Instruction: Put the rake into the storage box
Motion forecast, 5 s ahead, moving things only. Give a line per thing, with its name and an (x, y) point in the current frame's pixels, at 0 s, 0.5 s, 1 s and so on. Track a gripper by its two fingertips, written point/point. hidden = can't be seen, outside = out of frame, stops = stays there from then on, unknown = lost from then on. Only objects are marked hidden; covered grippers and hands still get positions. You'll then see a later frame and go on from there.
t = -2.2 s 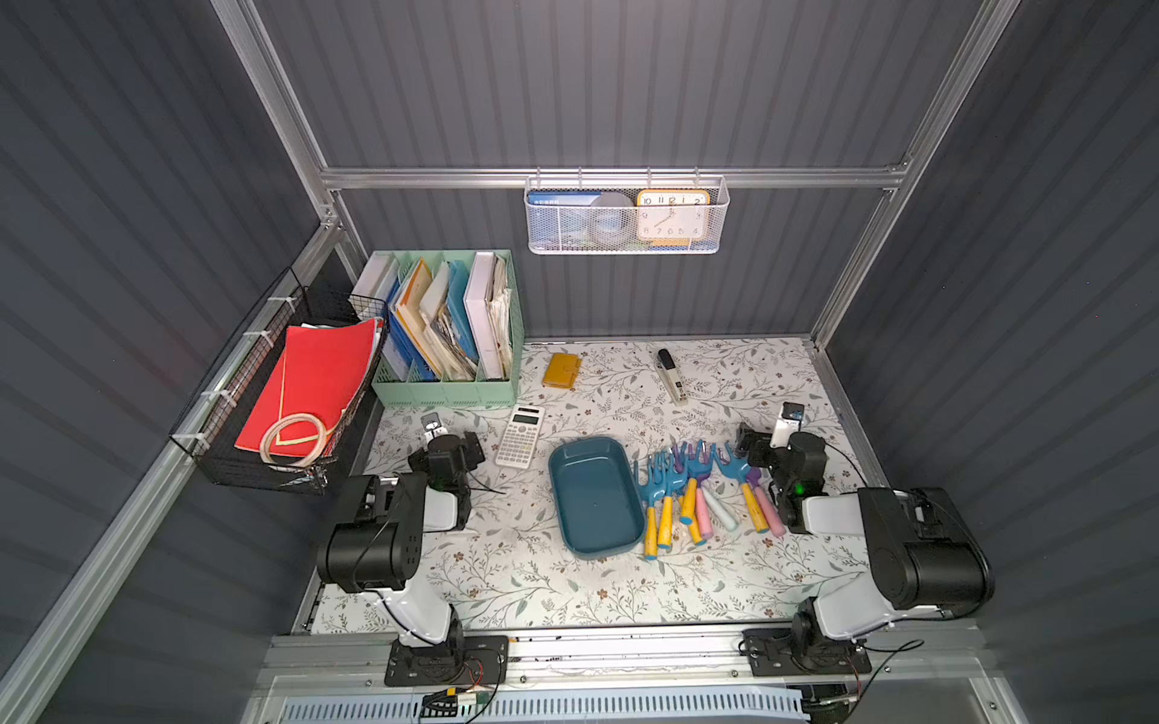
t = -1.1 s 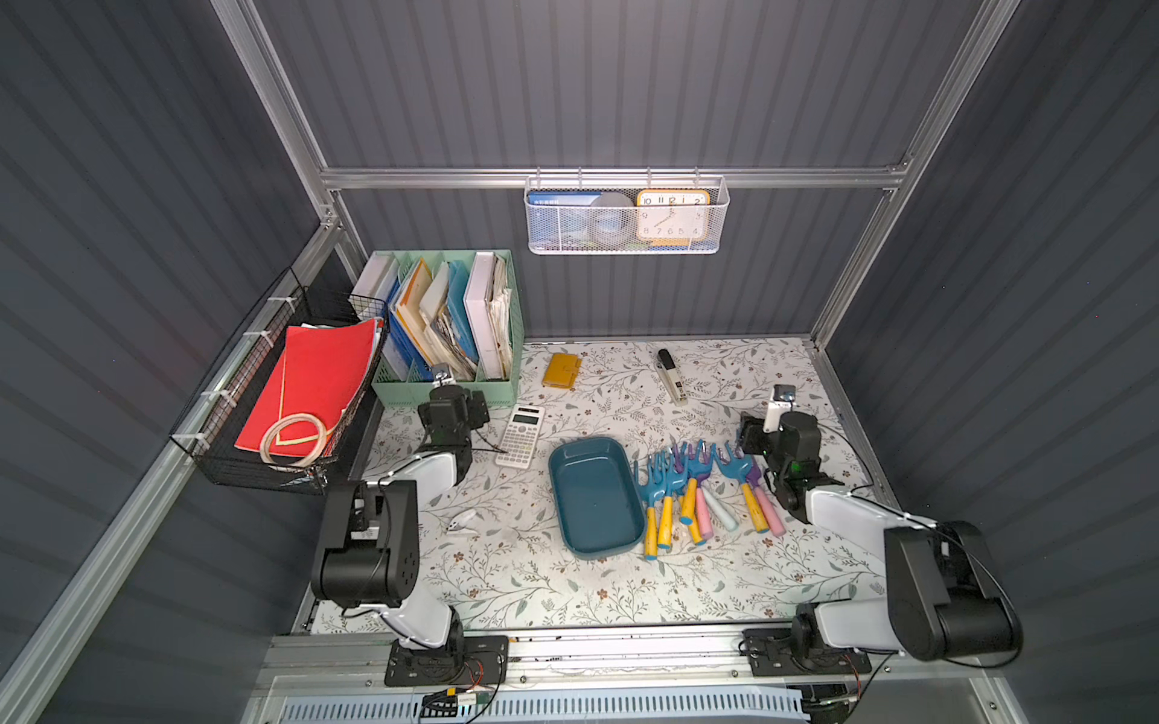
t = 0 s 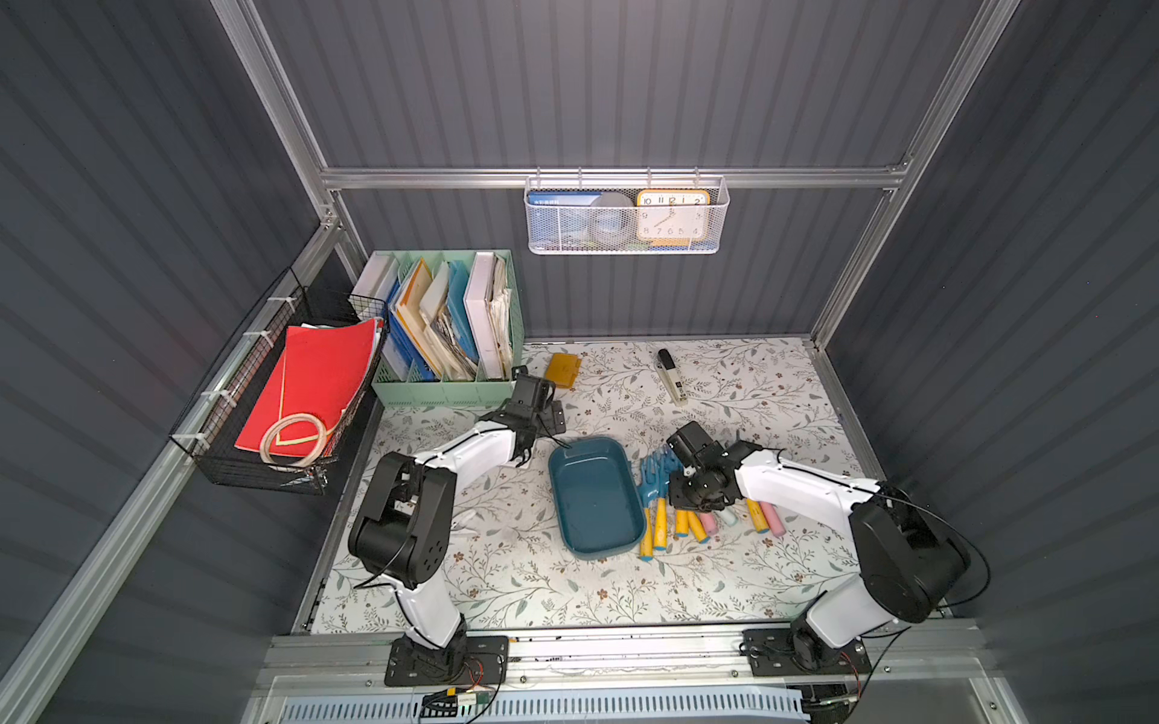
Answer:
teal storage box: (594, 496) (594, 496) (594, 496) (594, 496) (594, 496) (587, 497) (578, 500) (578, 500) (579, 500) (583, 485) (590, 463)
blue rake with yellow handle: (683, 492) (666, 460) (633, 434) (615, 453) (613, 474) (597, 492) (578, 509) (574, 507) (574, 507) (578, 492) (588, 468)
robot's left gripper: (513, 419)/(553, 410) (532, 416)/(572, 411) (574, 406)/(607, 410) (585, 415)/(604, 417) (596, 423)/(598, 423) (584, 451)/(586, 451) (568, 466)/(592, 468) (529, 418)/(560, 417) (531, 476)/(542, 476) (541, 450)/(546, 450) (531, 421)/(561, 422)
robot's right gripper: (676, 501)/(685, 502) (666, 465)/(676, 465) (628, 454)/(637, 454) (609, 468)/(617, 467) (612, 484)/(619, 483) (613, 483)/(636, 479) (619, 468)/(644, 464) (617, 466)/(642, 461) (614, 464)/(638, 459) (621, 463)/(646, 460) (644, 467)/(670, 465)

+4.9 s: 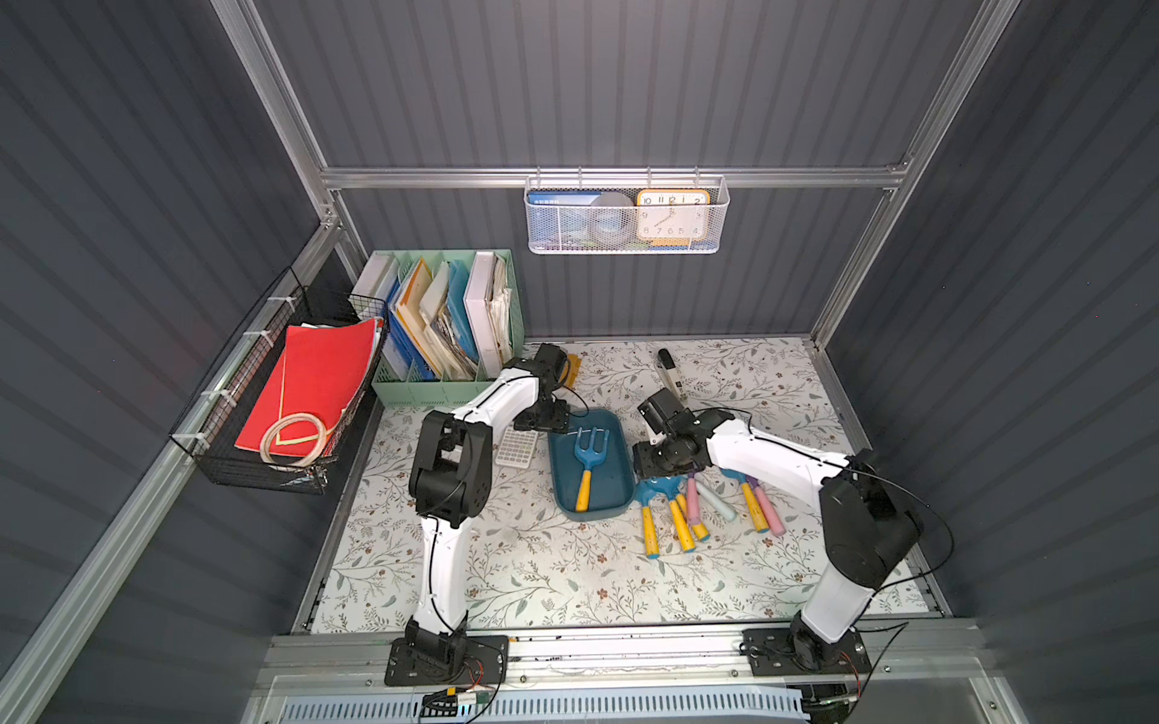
purple rake with pink handle: (692, 483) (692, 483) (694, 485) (685, 458) (654, 435) (614, 426) (596, 424) (588, 442) (588, 462) (598, 465) (598, 465)
robot's left gripper: (531, 426)/(560, 427) (522, 391)/(556, 386) (519, 396)/(554, 389) (527, 399)/(567, 390) (566, 385)/(593, 379) (574, 387)/(597, 381) (587, 385)/(589, 384) (581, 410)/(582, 409) (581, 427)/(586, 426) (573, 430)/(590, 426) (584, 417)/(596, 415)
robot's right gripper: (635, 469)/(660, 465) (684, 470)/(711, 473) (690, 494)/(700, 496) (683, 474)/(693, 475) (645, 448)/(653, 448) (608, 433)/(616, 432) (593, 435)/(601, 433) (596, 434)/(625, 429) (605, 427)/(636, 424) (611, 431)/(642, 428) (628, 433)/(638, 433)

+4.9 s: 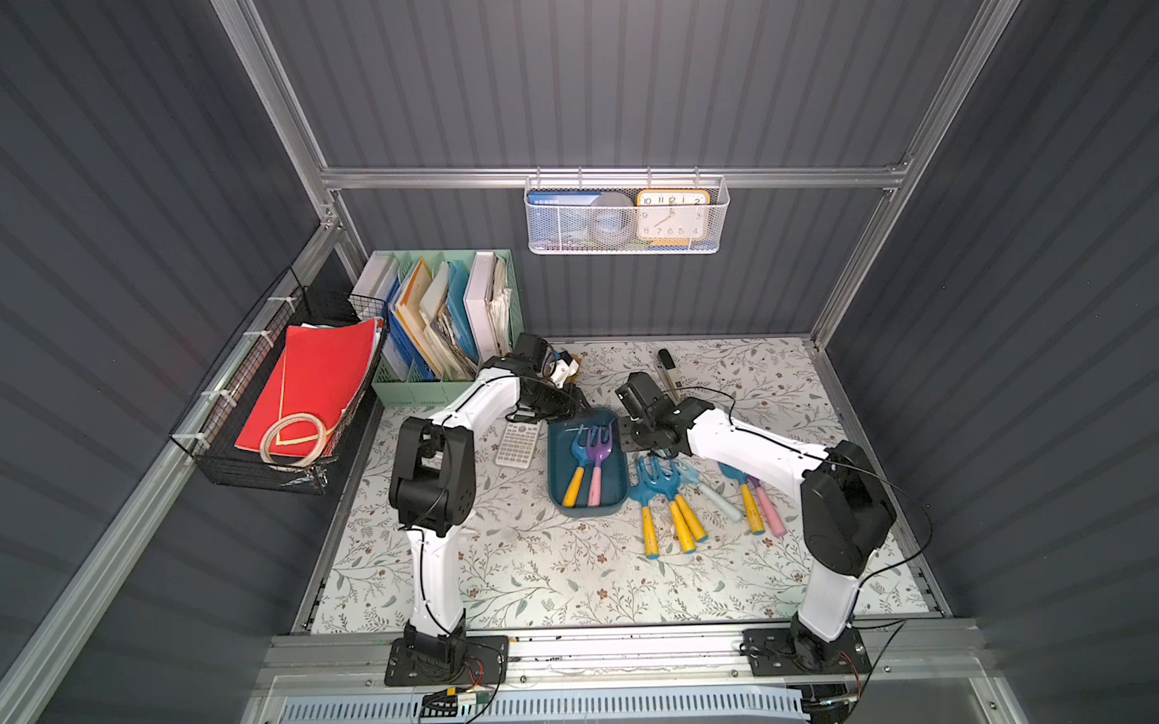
blue rake with yellow handle: (674, 503) (674, 503) (674, 503) (668, 514) (662, 519) (665, 521) (668, 516) (654, 454) (619, 431) (612, 440) (603, 453)
robot's left gripper: (580, 415)/(593, 413) (599, 443)/(609, 441) (583, 438)/(600, 437) (581, 393)/(605, 391) (577, 393)/(603, 390) (572, 394)/(600, 390) (571, 394)/(599, 389) (574, 404)/(604, 399) (591, 399)/(612, 401) (595, 403)/(598, 403) (593, 413)/(593, 413)
robot's right gripper: (626, 434)/(636, 433) (634, 432)/(644, 431) (641, 445)/(653, 445) (674, 503)/(686, 502) (668, 520)/(684, 519) (660, 527)/(674, 526) (665, 528)/(673, 527) (651, 468)/(660, 467) (612, 445)/(620, 445) (605, 451)/(612, 451) (620, 436)/(650, 438)

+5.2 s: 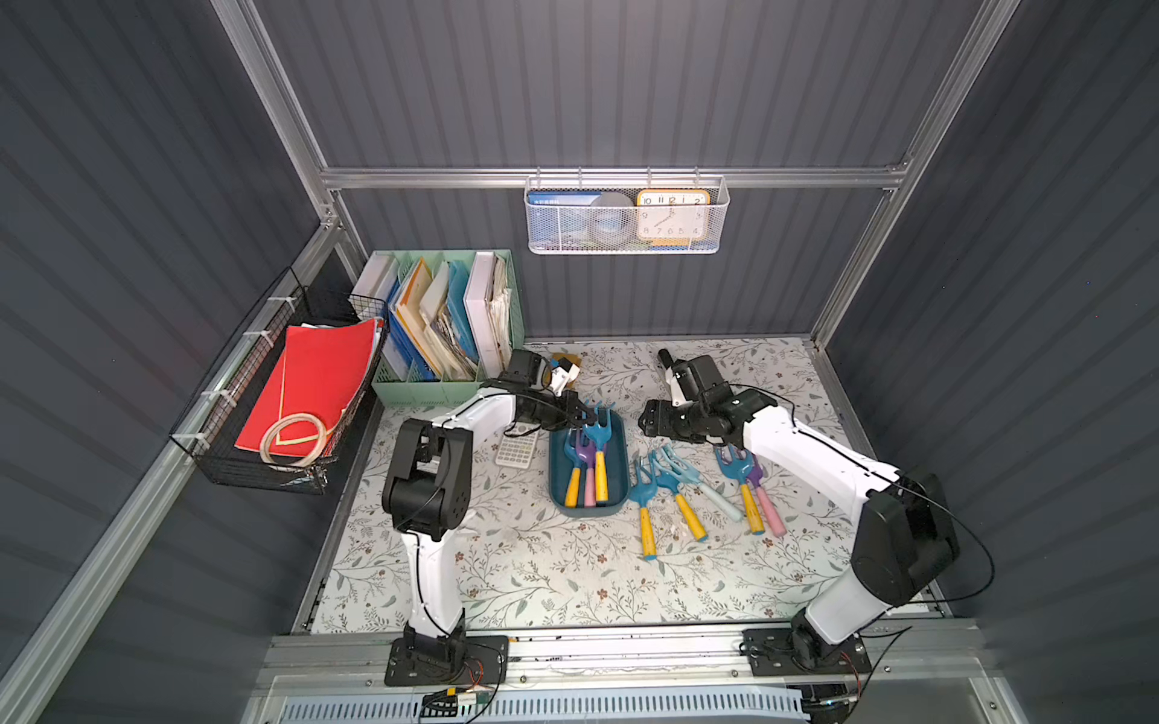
blue rake with yellow handle: (645, 507) (645, 507) (645, 507) (646, 508) (647, 507) (652, 471) (633, 437) (606, 432) (595, 446) (590, 461) (592, 463)
robot's left gripper: (594, 417)/(594, 416) (588, 420)/(601, 416) (573, 403)/(587, 399) (565, 409)/(584, 402) (564, 409)/(586, 401) (565, 409)/(589, 400) (583, 403)/(604, 398) (595, 402)/(600, 401) (594, 412)/(595, 412) (586, 434)/(595, 431) (575, 422)/(589, 418)
robot's right gripper: (638, 424)/(669, 428) (640, 437)/(670, 441) (632, 488)/(662, 485) (637, 524)/(662, 518) (652, 531)/(662, 528) (659, 495)/(668, 494) (629, 452)/(638, 452) (599, 450)/(606, 449) (604, 451)/(623, 449) (614, 454)/(633, 452) (623, 453)/(643, 452)

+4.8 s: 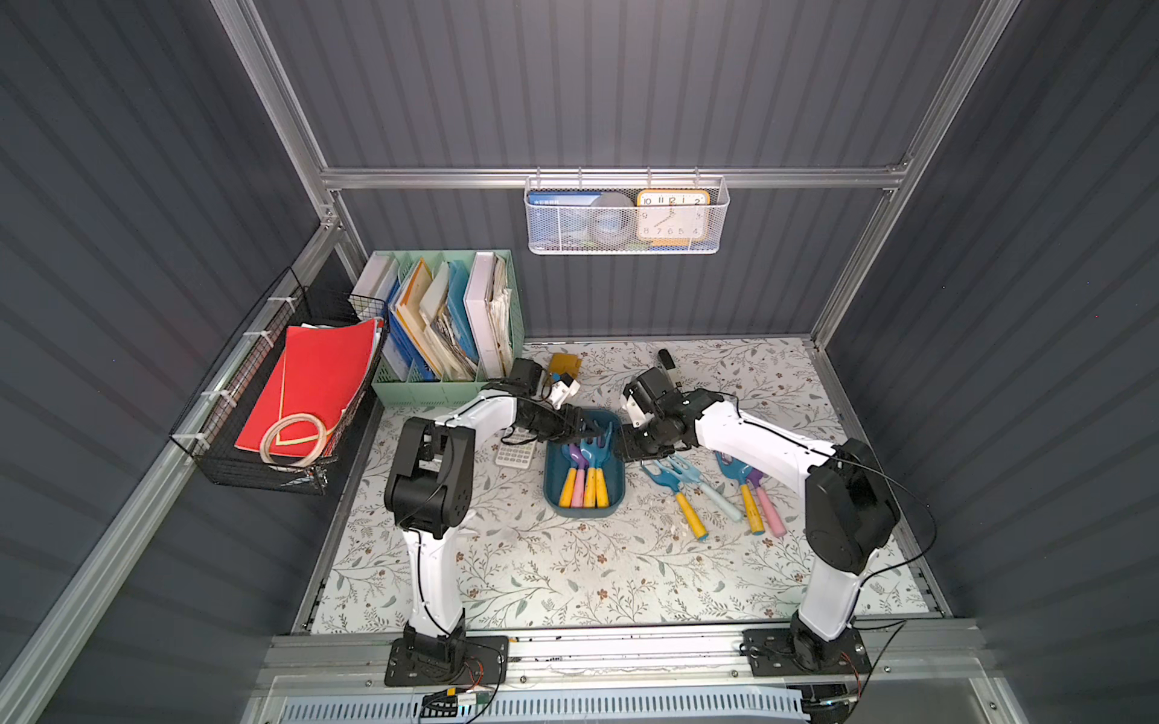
blue rake with yellow handle: (677, 496) (677, 496) (677, 496) (662, 484) (641, 436) (614, 416) (593, 401) (587, 402) (570, 434) (572, 450) (567, 459)
robot's left gripper: (583, 435)/(598, 431) (551, 411)/(571, 406) (547, 410)/(568, 404) (549, 412)/(570, 405) (580, 404)/(599, 396) (600, 398)/(608, 393) (602, 399)/(608, 394) (604, 403)/(606, 401) (576, 436)/(581, 434) (580, 451)/(586, 450) (571, 466)/(577, 465)
robot's right gripper: (615, 454)/(634, 452) (653, 465)/(676, 465) (676, 511)/(698, 513) (659, 508)/(669, 510) (634, 456)/(638, 462) (608, 432)/(610, 437) (583, 415)/(585, 419) (581, 421)/(586, 427) (618, 412)/(633, 418) (620, 418)/(636, 423) (621, 421)/(637, 427)

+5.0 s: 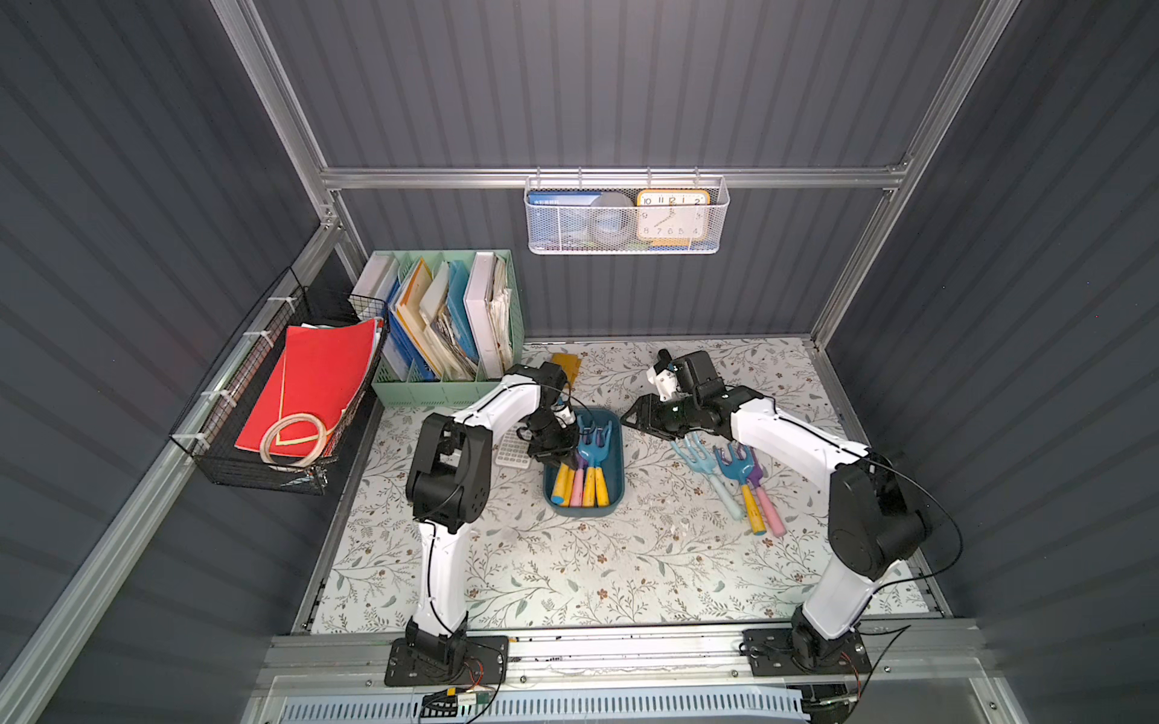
pale blue rake: (712, 480) (712, 480) (712, 480) (708, 480) (694, 485) (645, 440) (615, 399) (598, 388) (593, 376) (584, 394) (567, 431)
robot's left gripper: (571, 467)/(577, 466) (565, 431)/(591, 427) (527, 404)/(558, 392) (517, 402)/(546, 386) (519, 402)/(547, 386) (536, 400)/(562, 383) (562, 392)/(583, 376) (582, 369)/(596, 360) (592, 379)/(601, 372) (604, 393)/(607, 390) (580, 450)/(587, 448)
robot's right gripper: (621, 421)/(637, 427) (627, 426)/(644, 432) (692, 456)/(719, 465) (705, 494)/(731, 502) (689, 514)/(701, 516) (641, 472)/(650, 473) (607, 424)/(611, 430) (594, 409)/(594, 417) (588, 400)/(588, 407) (585, 412)/(587, 417) (613, 397)/(623, 409)

